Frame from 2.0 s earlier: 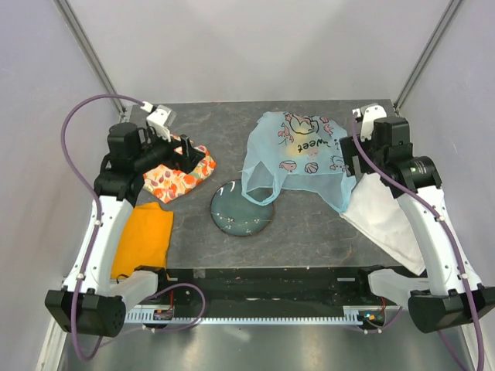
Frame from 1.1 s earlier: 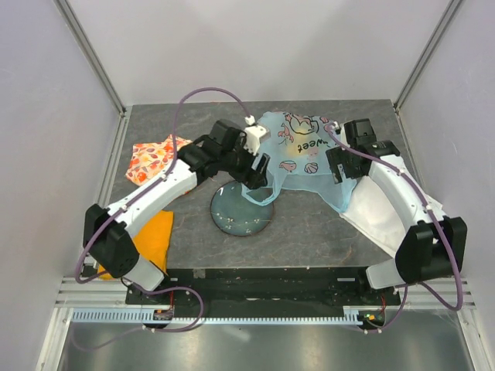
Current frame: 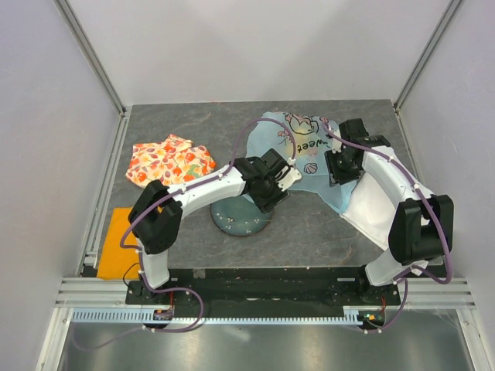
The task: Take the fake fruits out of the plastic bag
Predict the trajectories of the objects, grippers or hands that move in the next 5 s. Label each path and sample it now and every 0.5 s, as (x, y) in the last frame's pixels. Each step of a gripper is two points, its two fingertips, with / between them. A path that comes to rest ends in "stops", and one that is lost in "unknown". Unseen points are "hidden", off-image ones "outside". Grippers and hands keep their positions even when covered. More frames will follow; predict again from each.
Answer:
light blue plastic bag: (299, 156) (300, 156) (305, 154) (302, 151) (295, 139) (295, 140) (294, 137) (296, 138) stops
yellow lemon: hidden hidden (294, 150) (298, 147) (294, 147) (296, 146) (298, 138) (254, 194) (234, 215) (227, 211) (233, 214)
robot's left gripper: (262, 199)/(269, 210) (265, 201)/(265, 201) (254, 123)/(254, 123) (265, 121)/(265, 121) (256, 129)/(256, 129) (257, 133)/(257, 133) (254, 130)/(254, 130) (251, 125)/(251, 125) (246, 126)/(246, 126) stops
robot's right gripper: (330, 185)/(339, 183) (333, 184)/(335, 183) (321, 152)/(321, 152) (287, 150)/(287, 150) (287, 146)/(306, 137) (287, 153)/(299, 148) (293, 139)/(307, 131) (253, 197)/(259, 181) (233, 219)/(234, 204) (226, 215)/(226, 200) (238, 195)/(241, 171)

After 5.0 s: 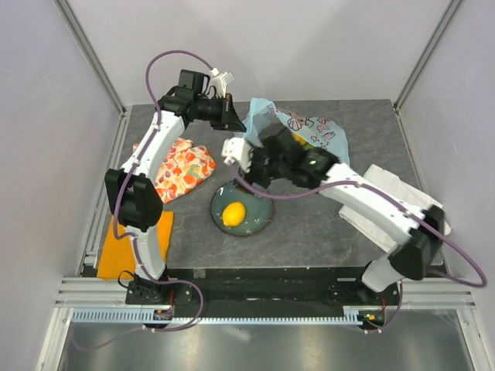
watermelon slice: hidden (269, 141) (273, 141) (273, 139) (276, 140) (274, 141) (272, 141) (274, 141) (276, 140) (280, 136) (282, 134)
brown longan bunch with leaf: hidden hidden hidden hidden (268, 135) (271, 141) (275, 146) (280, 147) (284, 146) (289, 142) (292, 141)
robot's left gripper: (245, 130)/(245, 130) (245, 136)/(245, 136) (246, 147)/(246, 147) (249, 151)/(249, 151) (248, 152)/(248, 152) (249, 150)/(249, 150) (249, 150)/(249, 150) (251, 151)/(251, 151) stops
robot's right gripper: (240, 190)/(245, 166) (269, 149)/(274, 144) (270, 150)/(279, 143) (262, 150)/(271, 142) (279, 146)/(279, 146) (284, 160)/(288, 156) (297, 140)/(303, 136) (282, 157)/(293, 148) (271, 151)/(274, 149) (285, 145)/(294, 140) (278, 136)/(287, 131)

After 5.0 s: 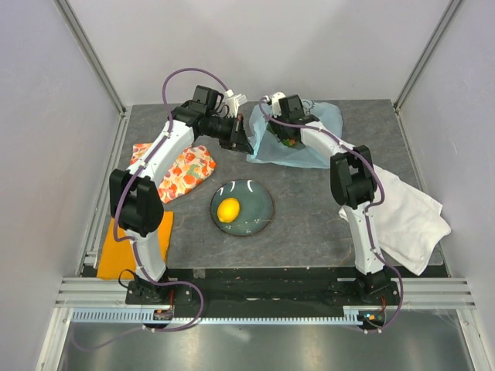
light blue plastic bag: (297, 135) (297, 137) (295, 138) (301, 141) (303, 141) stops
watermelon slice: (282, 134) (282, 134) (286, 134) (276, 174) (255, 183) (243, 186) stops
brown longan bunch with leaf: (292, 141) (292, 143) (308, 140) (306, 135) (301, 143) (301, 143) (301, 143) (301, 143) hidden hidden hidden
robot's left gripper: (253, 152)/(253, 152) (253, 153)/(253, 153) (256, 145)/(256, 145) (244, 134)/(254, 136) (203, 124)/(214, 128) (187, 138)/(198, 139) (182, 139)/(193, 140) (194, 136)/(205, 136) (237, 156)/(251, 161) (245, 164)/(257, 170) (252, 166)/(252, 166)
robot's right gripper: (278, 136)/(287, 131) (282, 136)/(282, 136) (286, 131)/(286, 131) (283, 173)/(283, 173) (264, 191)/(264, 191) (250, 192)/(250, 192) (246, 198)/(244, 188) (264, 194)/(263, 173) (290, 160)/(297, 149) (283, 165)/(291, 158) (285, 158)/(295, 151)

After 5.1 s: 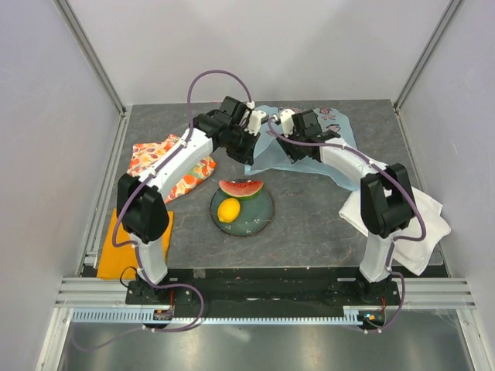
light blue plastic bag: (304, 145) (299, 139) (299, 141) (298, 144) (294, 156) (285, 162) (285, 162) (283, 163) (286, 160) (291, 155) (296, 152)
yellow pear: hidden (296, 132) (296, 137) hidden hidden (292, 151) (290, 151) (291, 149) hidden hidden hidden
brown longan bunch with leaf: hidden (302, 147) (303, 151) (304, 157) (294, 170) (278, 175) (278, 175) (278, 174) (280, 171) (287, 168) (296, 167)
robot's left gripper: (252, 163)/(252, 163) (247, 154)/(247, 154) (252, 154)/(252, 154) (257, 151)/(257, 151) (259, 146)/(259, 146) (259, 145)/(259, 145) (260, 141)/(260, 141) (256, 137)/(256, 137) (259, 139)/(259, 139) stops
robot's right gripper: (290, 156)/(299, 149) (301, 133)/(316, 123) (305, 142)/(319, 132) (302, 151)/(315, 142) (291, 167)/(300, 161) (282, 160)/(291, 150) (288, 152)/(295, 142) (275, 152)/(281, 144) (288, 156)/(298, 141) (300, 154)/(310, 137) (309, 149)/(314, 139)

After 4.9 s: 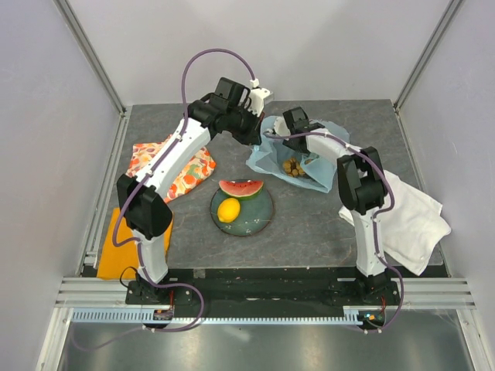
light blue plastic bag: (296, 152) (298, 154) (296, 151) (289, 146) (277, 156) (277, 156) (277, 156) (277, 157) (276, 159) (278, 158) (283, 149)
yellow pear: hidden (309, 152) (285, 174) (267, 202) (266, 211) (259, 209) (255, 207) stops
brown longan bunch with leaf: (295, 167) (297, 167) (297, 164) (291, 162) (275, 167) (273, 168) hidden hidden (275, 170) (278, 167) (278, 161)
yellow-green fruit: hidden hidden hidden (297, 140) (282, 148) (282, 151) (282, 154) hidden hidden (282, 147) (283, 143)
robot's left gripper: (261, 143)/(261, 143) (260, 131)/(260, 131) (246, 123)/(246, 123) (235, 124)/(235, 124) (232, 131)/(232, 131) (233, 132)/(233, 132) (233, 133)/(233, 133) (234, 133)/(234, 133) (240, 135)/(240, 135) (247, 136)/(247, 136) (254, 141)/(254, 141)
robot's right gripper: (310, 149)/(314, 139) (300, 150)/(307, 141) (281, 155)/(288, 148) (266, 206)/(270, 195) (261, 212)/(265, 201) (254, 211)/(255, 198) (251, 208)/(253, 194) (259, 205)/(264, 179) (273, 179)/(281, 162) (288, 150)/(302, 138) (298, 143)/(315, 131)

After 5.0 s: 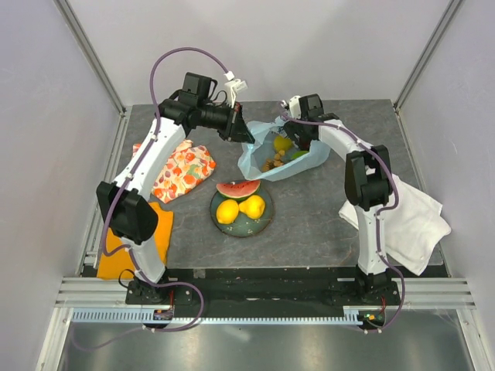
dark red apple: hidden hidden (315, 142) (301, 150) (262, 184) (245, 221) (238, 227) (239, 226) hidden (243, 224) (240, 224)
brown longan bunch with leaf: (278, 161) (281, 159) (285, 163) (286, 167) (288, 166) (287, 164) (286, 167) stops
yellow-green fruit: (283, 143) (284, 145) (286, 145) (286, 146) (286, 145) (289, 148) (289, 150) (289, 151) (288, 154) (288, 155) hidden
robot's left gripper: (254, 141)/(254, 141) (256, 138)/(256, 138) (262, 136)/(262, 136) (260, 131)/(260, 131) (238, 115)/(250, 121) (191, 116)/(207, 127) (187, 129)/(202, 138) (192, 133)/(205, 142) stops
robot's right gripper: (298, 143)/(315, 131) (307, 145)/(319, 136) (302, 140)/(315, 129) (283, 149)/(294, 140) (243, 189)/(247, 170) (227, 232)/(228, 214) (221, 240)/(221, 222) (225, 239)/(225, 220) (228, 240)/(228, 214) (246, 225)/(248, 203) (261, 231)/(261, 223)

